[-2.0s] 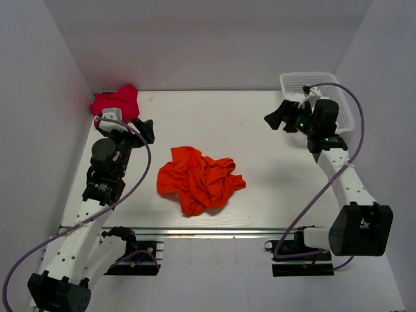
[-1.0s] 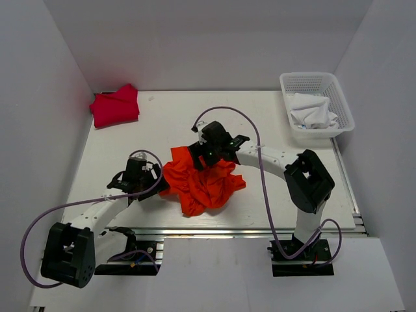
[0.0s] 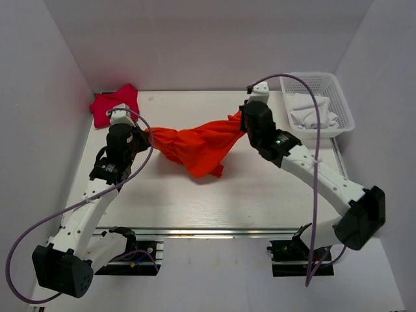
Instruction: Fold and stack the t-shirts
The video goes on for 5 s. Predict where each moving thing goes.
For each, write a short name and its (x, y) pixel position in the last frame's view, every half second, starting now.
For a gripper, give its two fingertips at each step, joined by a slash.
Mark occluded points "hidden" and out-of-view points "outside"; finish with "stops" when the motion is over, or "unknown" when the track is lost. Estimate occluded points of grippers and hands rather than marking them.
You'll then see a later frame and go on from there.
orange t-shirt: (197, 144) (209, 134) (210, 144) (203, 161) (208, 155) (208, 138) stops
robot's left gripper: (147, 133)/(147, 133) (111, 106)/(111, 106) (98, 113)/(98, 113) (123, 108)/(123, 108) (145, 124)/(145, 124) (142, 106)/(160, 101) (144, 141)/(164, 135) (163, 186)/(181, 185) (172, 182)/(172, 182) (171, 179)/(171, 179) (171, 178)/(171, 178)
robot's right gripper: (246, 114)/(246, 114) (307, 89)/(307, 89) (332, 103)/(332, 103) (283, 112)/(283, 112) (266, 116)/(266, 116) (255, 102)/(273, 102) (265, 117)/(285, 122) (273, 133)/(291, 141) (278, 141)/(297, 150) (280, 153)/(295, 160) (277, 154)/(286, 158)

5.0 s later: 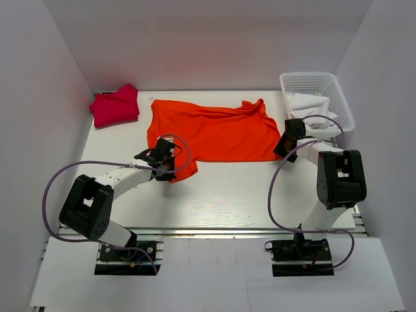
orange t-shirt: (208, 136) (210, 134) (219, 129) (198, 145) (199, 179) (216, 185) (212, 163) (211, 155) (211, 162) (212, 167) (212, 169)
robot's left gripper: (171, 178)/(171, 178) (168, 157)/(168, 157) (134, 97)/(134, 97) (60, 78)/(60, 78) (84, 79)/(84, 79) (157, 96)/(157, 96) (157, 96)/(157, 96) (161, 98)/(161, 98) (153, 121)/(153, 121) (157, 152)/(157, 152) (161, 180)/(170, 177)
robot's right gripper: (277, 154)/(286, 158) (285, 146)/(285, 146) (311, 97)/(311, 97) (339, 105)/(339, 105) (335, 114)/(335, 114) (289, 128)/(289, 128) (275, 109)/(275, 109) (273, 102)/(273, 102) (278, 109)/(278, 109) (280, 119)/(280, 119) (281, 130)/(285, 130)

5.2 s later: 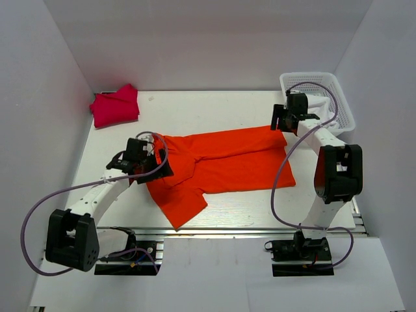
orange t-shirt: (212, 170) (212, 170) (212, 170) (210, 169) (205, 169) (203, 169) (203, 169) (202, 161) (199, 151) stops
robot's left gripper: (154, 178)/(172, 173) (151, 141)/(164, 138) (158, 136)/(158, 136) (143, 141)/(143, 141) (134, 149)/(138, 147) (129, 129)/(146, 119) (150, 151)/(165, 144) (152, 133)/(166, 126) (143, 123)/(159, 117) (145, 182)/(165, 175) (153, 204)/(170, 200)
robot's right gripper: (274, 127)/(289, 128) (260, 120)/(278, 120) (254, 129)/(271, 129) (254, 135)/(271, 136) (255, 131)/(272, 133) (251, 121)/(268, 121) (246, 127)/(262, 129) (254, 122)/(269, 125) (252, 114)/(268, 116) (258, 138)/(276, 143) (264, 142)/(282, 148)

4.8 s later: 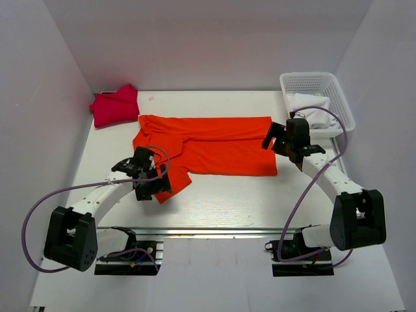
orange t-shirt: (199, 151) (199, 151) (199, 150) (199, 150) (201, 148) (205, 143) (205, 139) (205, 136) stops
robot's left gripper: (152, 198)/(171, 192) (161, 199)/(163, 199) (162, 196)/(162, 196) (163, 194)/(163, 194) (166, 188)/(166, 188) (171, 152)/(171, 152) (160, 127)/(160, 127) (160, 118)/(160, 118) (148, 114)/(166, 112) (160, 127)/(177, 124) (160, 135)/(177, 131)
robot's right gripper: (263, 143)/(282, 149) (265, 147)/(284, 153) (268, 164)/(287, 171) (266, 171)/(280, 177) (273, 173)/(273, 173) (270, 154)/(270, 154) (272, 142)/(272, 142) (272, 136)/(272, 136) (261, 127)/(279, 131) (247, 124)/(264, 127) (246, 131)/(262, 135)

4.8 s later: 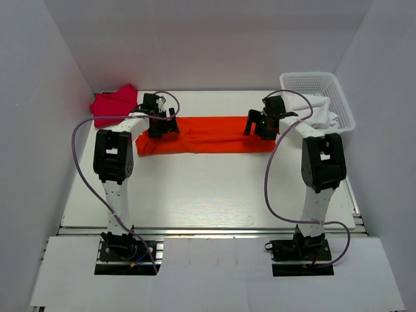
orange t-shirt: (205, 135) (210, 132) (214, 141) (210, 152) (209, 153) (209, 153) (209, 153) (209, 153) (209, 152) (210, 145) (210, 136)
robot's left gripper: (162, 136)/(179, 132) (161, 130)/(178, 126) (187, 105)/(199, 102) (209, 104)/(221, 102) (207, 94)/(220, 92) (183, 122)/(200, 122) (173, 195)/(188, 194) (179, 207)/(187, 207) (185, 211)/(185, 211) (195, 183)/(195, 183) (193, 145)/(193, 145)
robot's right gripper: (244, 134)/(261, 138) (249, 129)/(264, 134) (222, 190)/(238, 187) (194, 217)/(200, 205) (190, 200)/(198, 186) (213, 203)/(227, 194) (218, 213)/(233, 206) (219, 211)/(229, 207) (226, 210)/(226, 210) (223, 185)/(223, 185) (227, 149)/(227, 149)

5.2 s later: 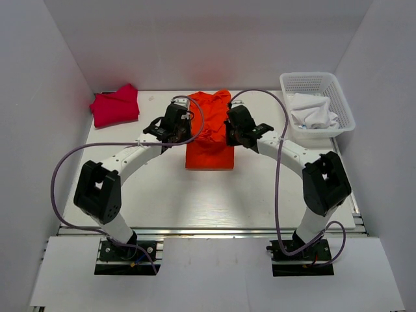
orange t-shirt: (210, 131) (210, 130) (210, 129) (210, 129) (210, 129) (210, 130) (210, 135) (209, 153) (213, 155) (213, 151) (211, 149)
robot's left gripper: (191, 137)/(191, 137) (191, 132)/(191, 132) (183, 115)/(201, 114) (176, 145)/(194, 145) (183, 160)/(196, 159) (190, 164)/(193, 164) (191, 170)/(191, 170) (192, 168)/(192, 168) (193, 160)/(193, 160) (191, 137)/(191, 137) (185, 134)/(185, 134)
robot's right gripper: (228, 140)/(228, 140) (227, 133)/(227, 133) (220, 120)/(236, 123) (225, 146)/(242, 148) (224, 156)/(238, 159) (229, 164)/(231, 164) (232, 167)/(232, 167) (242, 163)/(242, 163) (242, 152)/(242, 152) (240, 131)/(240, 131) (231, 125)/(231, 125)

